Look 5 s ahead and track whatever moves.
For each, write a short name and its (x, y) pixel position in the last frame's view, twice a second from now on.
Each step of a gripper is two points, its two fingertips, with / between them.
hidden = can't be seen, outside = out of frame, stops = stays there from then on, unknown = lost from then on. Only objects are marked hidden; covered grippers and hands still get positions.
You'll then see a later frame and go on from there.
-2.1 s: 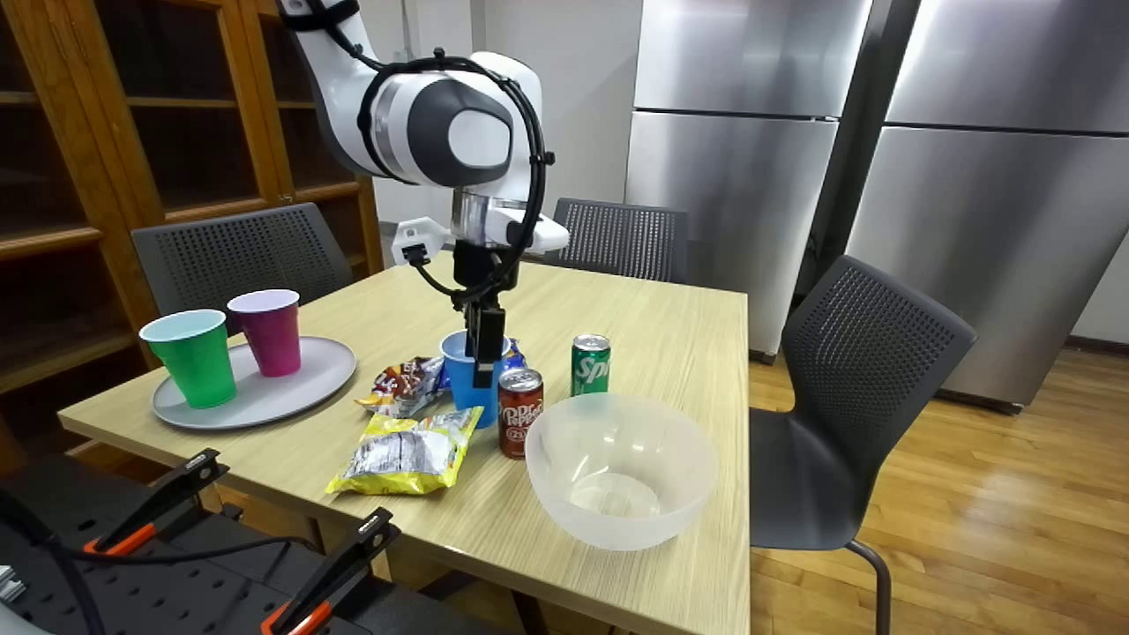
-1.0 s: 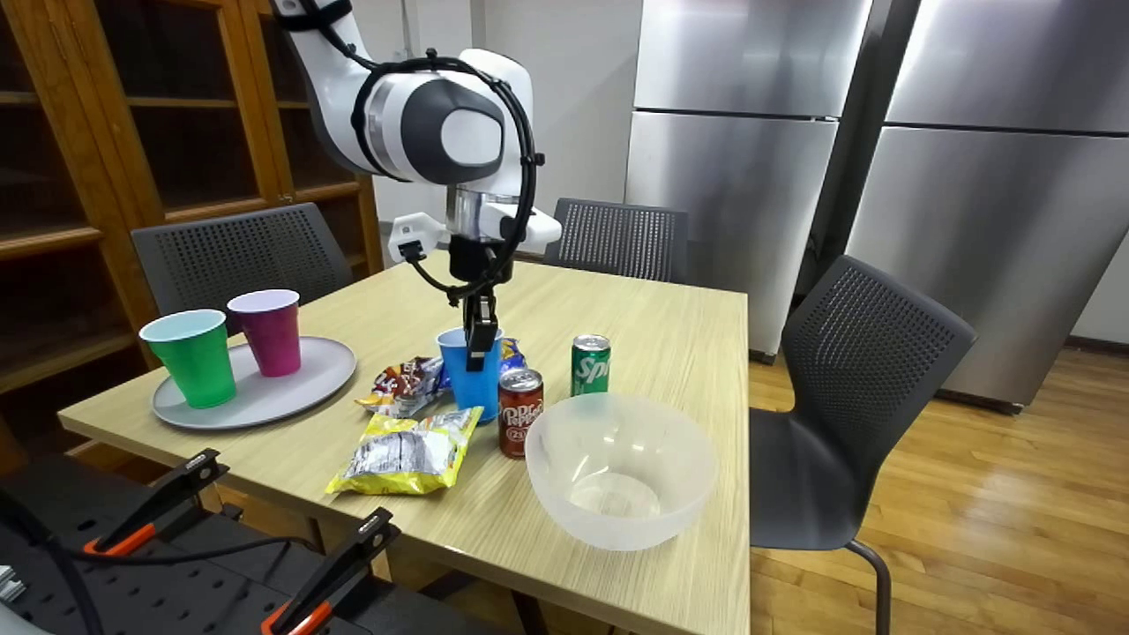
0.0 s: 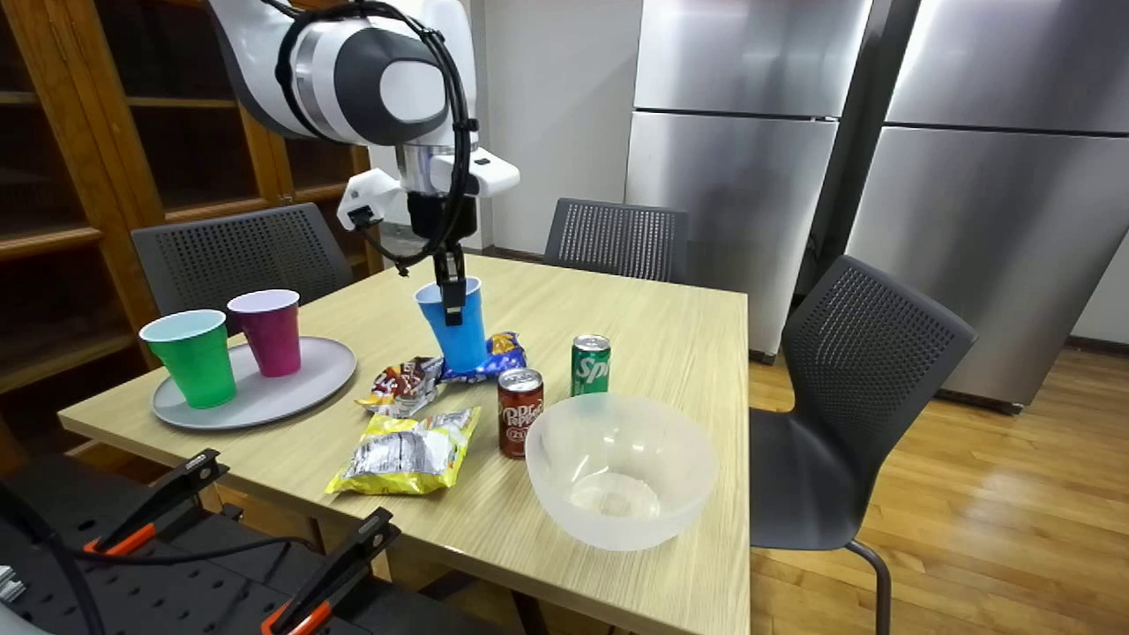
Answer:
blue plastic cup: (455, 325) (420, 299) (365, 286) (310, 301) (280, 324) (268, 339) (269, 345) (270, 350) (271, 356) stops
gripper: (454, 325)/(454, 323) (420, 299)/(420, 298) (363, 285)/(362, 283) (308, 296)/(308, 295) (283, 318)/(282, 317) (265, 337)/(264, 336) (269, 343)/(268, 342) (273, 347)/(273, 346) (276, 354)/(275, 353) (281, 360)/(273, 347) (288, 349)/(269, 322)

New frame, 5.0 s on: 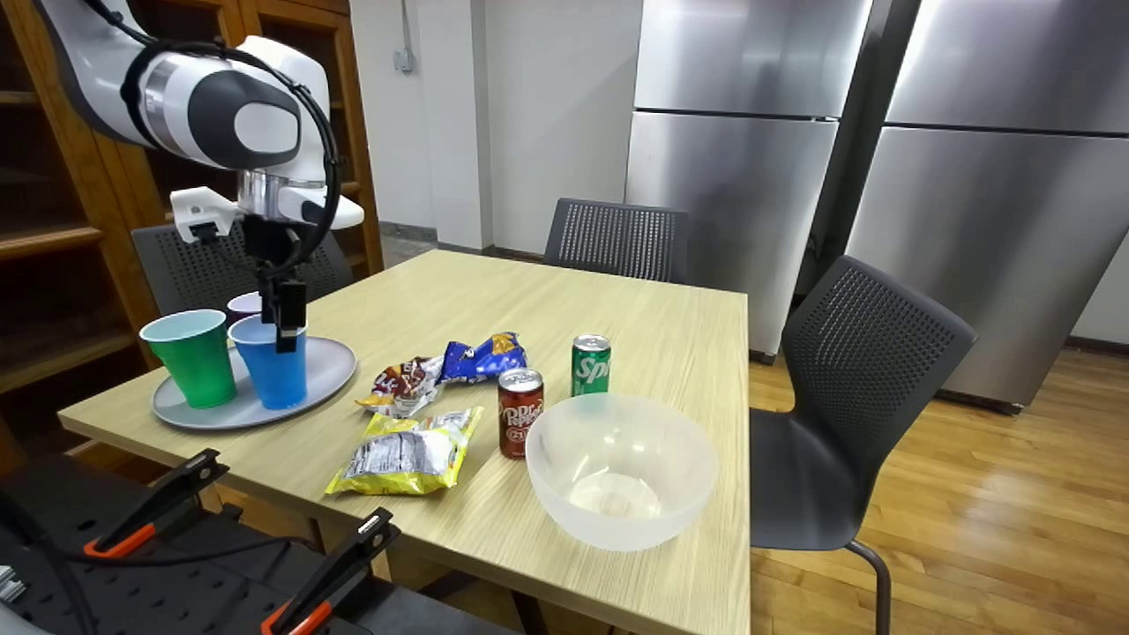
gripper: (288, 349)/(269, 322) (289, 330)/(268, 304) (311, 314)/(287, 287) (356, 307)/(326, 285) (404, 294)/(370, 276) (413, 297)/(377, 280) (421, 302)/(385, 286) (450, 308)/(412, 293) (480, 316)/(442, 302) (494, 333)/(456, 319) (502, 347)/(465, 334)

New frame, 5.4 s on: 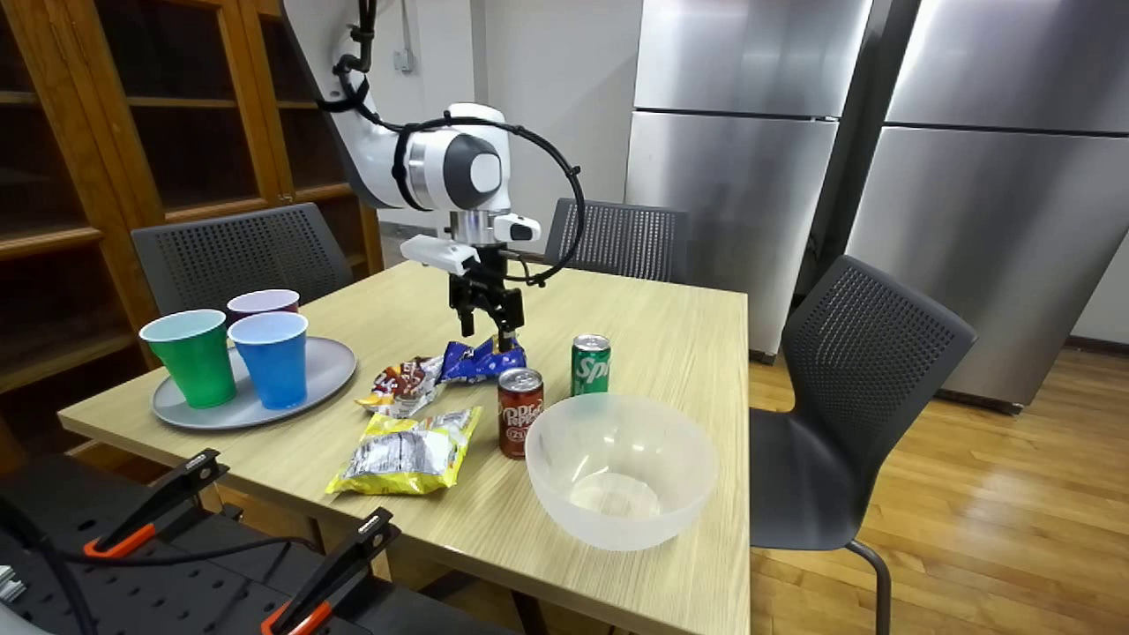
blue chip bag: (483, 360) (483, 360) (483, 360) (482, 352) (482, 328) (491, 309) (506, 298) (531, 298) (558, 318) (577, 359) (594, 398)
gripper: (505, 351)/(468, 337) (502, 357)/(474, 347) (492, 355)/(486, 353) (490, 347)/(490, 347) (490, 318)/(489, 318) (495, 296)/(495, 296) (516, 287)/(515, 287) (545, 287)/(544, 287) (572, 304)/(572, 304) (595, 349)/(595, 349) (603, 396)/(603, 395)

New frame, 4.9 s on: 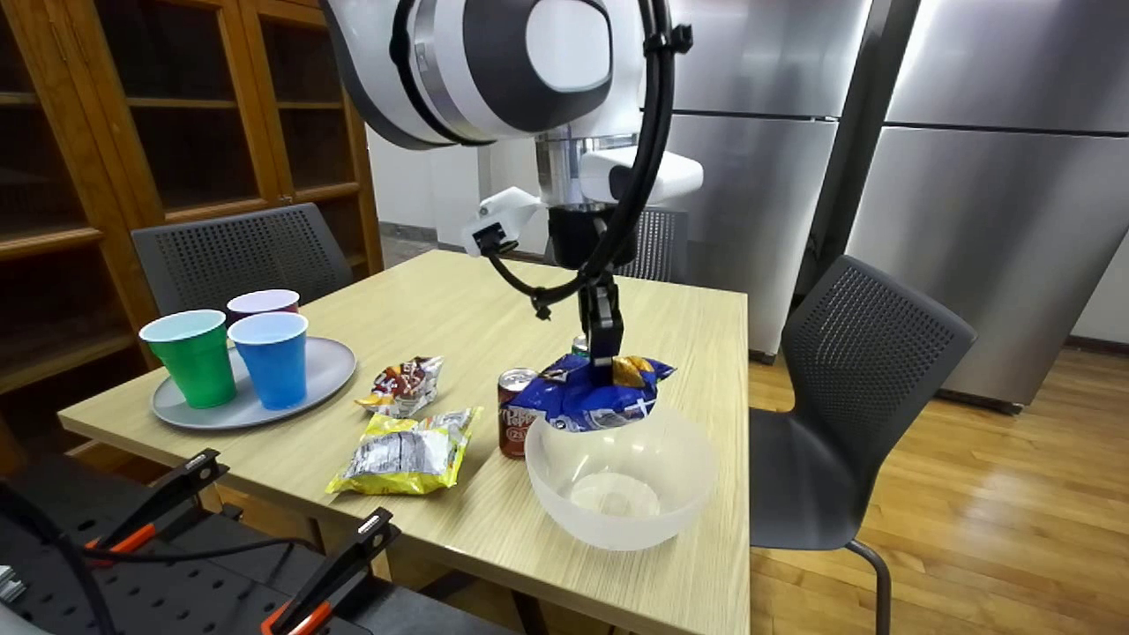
blue chip bag: (591, 392) (603, 417) (614, 443) (614, 461) (612, 473) stops
gripper: (602, 383)/(602, 382) (609, 419)/(608, 419) (626, 439)/(626, 438) (626, 459)/(626, 459) (625, 468)/(625, 468) (624, 467)/(624, 451) (623, 431)/(621, 396) (593, 376)/(584, 342) (535, 349)/(523, 317) (456, 369)/(445, 338) (413, 396)/(404, 365)

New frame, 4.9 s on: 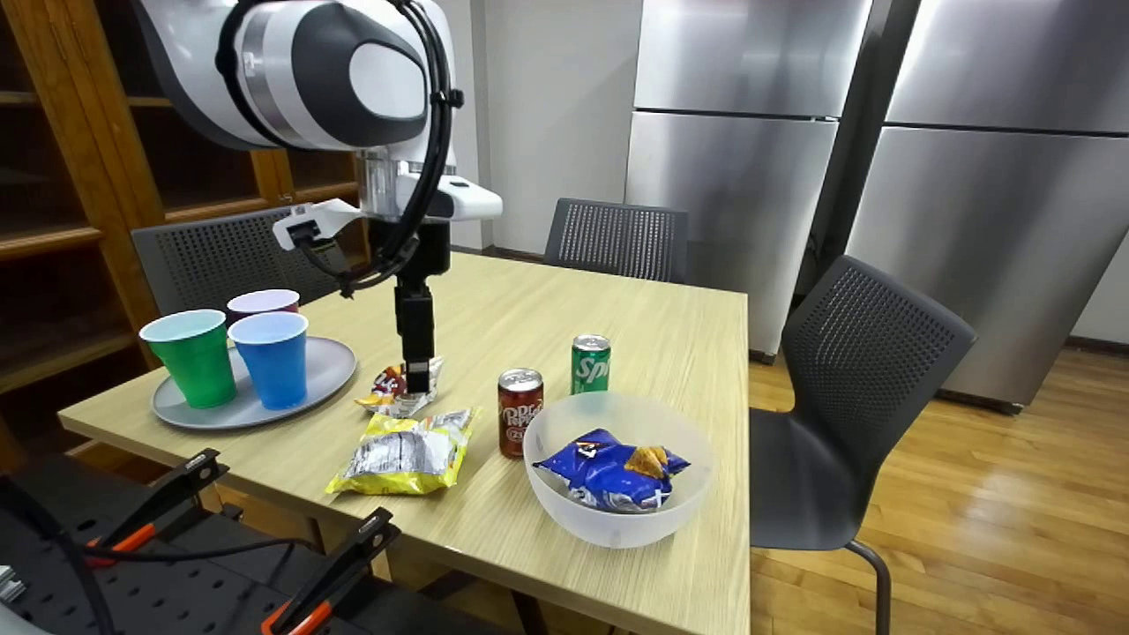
yellow and silver chip bag: (406, 453) (406, 453) (406, 453) (406, 453) (406, 455) (408, 463) (415, 455) (413, 436) (417, 405) (438, 367) (471, 338)
gripper: (422, 388)/(411, 358) (400, 415)/(397, 381) (392, 449)/(396, 412) (390, 470)/(399, 432) (392, 470)/(402, 436) (402, 457)/(405, 446) (408, 446)/(408, 446) (407, 427)/(407, 427) (410, 393)/(410, 393) (433, 352)/(433, 351) (462, 316)/(462, 316)

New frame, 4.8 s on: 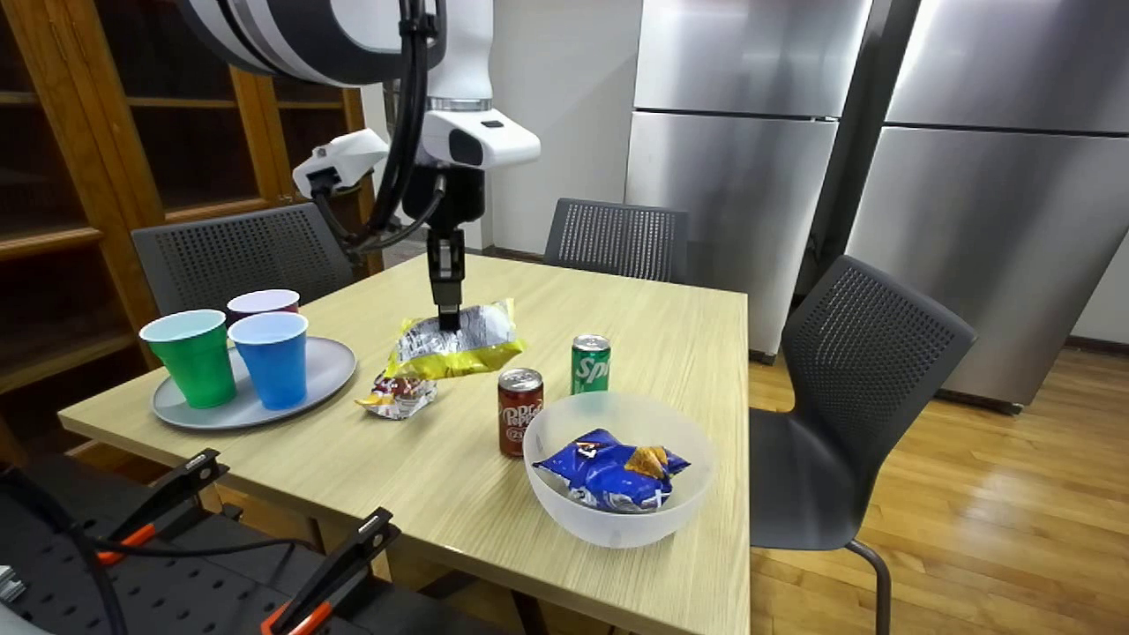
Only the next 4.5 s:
yellow and silver chip bag: (455, 342) (495, 332) (551, 350) (596, 382) (615, 404) (616, 423) stops
gripper: (449, 328)/(449, 328) (484, 310)/(484, 310) (548, 328)/(548, 328) (591, 368)/(591, 367) (620, 386)/(620, 386) (611, 411)/(611, 410) (610, 415)/(613, 408) (615, 388)/(625, 358) (581, 349)/(583, 311) (526, 326)/(515, 293)

